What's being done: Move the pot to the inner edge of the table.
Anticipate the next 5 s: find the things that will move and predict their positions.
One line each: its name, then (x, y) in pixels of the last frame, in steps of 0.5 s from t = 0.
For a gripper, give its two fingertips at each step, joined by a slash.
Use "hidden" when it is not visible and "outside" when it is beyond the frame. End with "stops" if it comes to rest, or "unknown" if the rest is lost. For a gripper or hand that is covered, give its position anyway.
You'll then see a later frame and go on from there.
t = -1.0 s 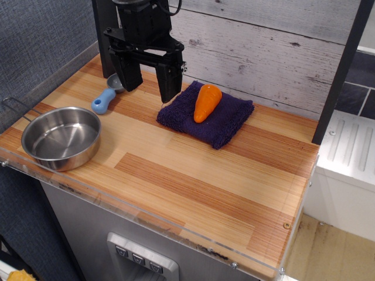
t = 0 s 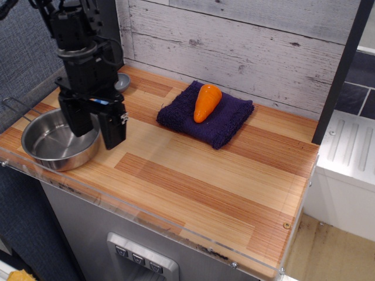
steel pot with wire handle: (60, 138) (60, 139) (63, 140) (62, 136) (53, 125) (129, 139) (220, 193) (232, 197) (238, 205) stops
black robot gripper: (83, 133)/(115, 145) (84, 152)/(117, 166) (86, 160)/(115, 173) (85, 151)/(101, 158) (79, 133)/(88, 137) (157, 154)/(168, 158) (248, 218)/(260, 223) (258, 211)/(275, 219) (257, 170)/(299, 190) (204, 127)/(246, 143) (152, 83)/(192, 96)

